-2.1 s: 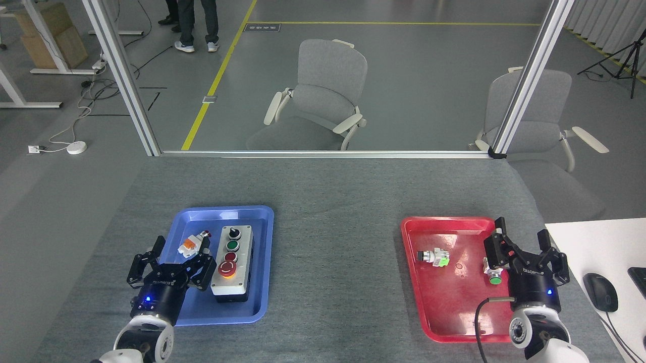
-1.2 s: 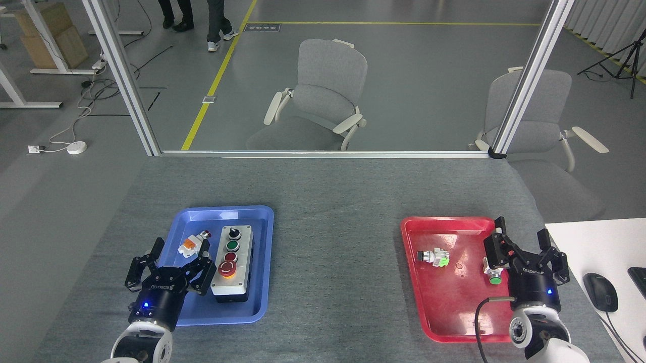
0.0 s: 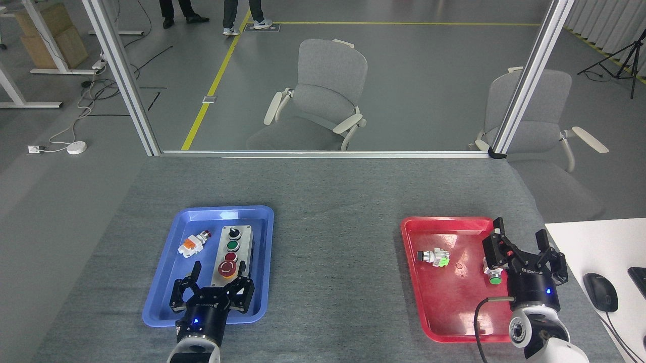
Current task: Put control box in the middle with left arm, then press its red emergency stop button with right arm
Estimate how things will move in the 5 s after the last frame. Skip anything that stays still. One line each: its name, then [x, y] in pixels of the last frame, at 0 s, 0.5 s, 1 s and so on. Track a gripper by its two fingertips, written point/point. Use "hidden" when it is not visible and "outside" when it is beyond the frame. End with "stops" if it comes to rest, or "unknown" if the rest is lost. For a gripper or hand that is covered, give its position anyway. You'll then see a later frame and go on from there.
grey control box with buttons: [232, 263] [232, 263] [232, 263] [232, 263] [232, 263] [236, 256] [263, 245] [339, 242] [364, 265] [367, 272] [364, 275]
robot's left gripper: [198, 263]/[238, 261] [202, 272]/[241, 271] [203, 267]/[241, 266] [208, 277]/[246, 277] [217, 273]/[240, 272] [224, 265]/[237, 265] [252, 255]/[265, 256] [328, 252]/[337, 254] [353, 275]/[360, 278] [356, 281]/[363, 284] [356, 282]/[363, 286]

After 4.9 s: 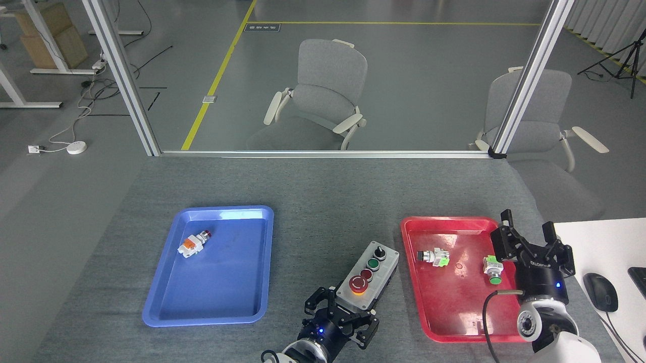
grey control box with buttons: [368, 277] [351, 265] [328, 257] [325, 258] [328, 260] [334, 269] stops
robot's left gripper: [357, 284]/[364, 288] [341, 272]/[347, 273] [320, 264]/[326, 265] [315, 266]/[324, 267] [311, 273]/[334, 276] [306, 282]/[342, 288] [310, 278]/[346, 285] [299, 256]/[336, 263] [248, 242]/[287, 247] [198, 251]/[237, 250] [180, 249]/[220, 247]
robot's right gripper: [545, 222]/[506, 212] [545, 221]/[506, 210] [545, 222]/[506, 212] [545, 222]/[506, 212] [539, 219]/[501, 210] [538, 220]/[500, 212] [530, 216]/[505, 210] [435, 195]/[435, 195] [362, 243]/[362, 243] [343, 264]/[343, 264] [329, 273]/[329, 273]

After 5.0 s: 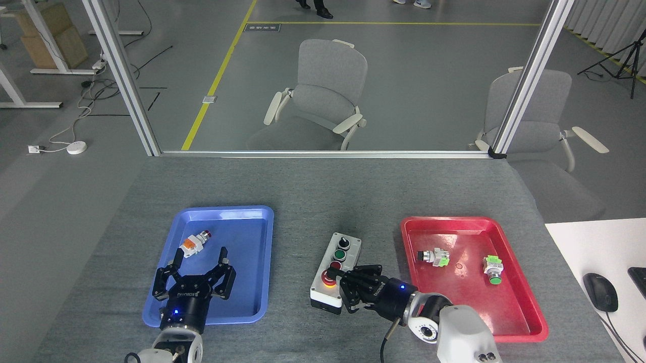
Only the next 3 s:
robot's left gripper: [180, 249]/[220, 247] [177, 235]/[213, 240] [171, 233]/[208, 239] [175, 235]/[213, 237] [169, 231]/[209, 232] [195, 230]/[235, 233] [225, 234]/[266, 239]
robot's right gripper: [329, 273]/[329, 273] [331, 276]/[331, 276] [330, 279]/[330, 279] [336, 245]/[332, 248] [436, 196]/[415, 193] [488, 233]/[460, 223] [520, 237]/[485, 225]

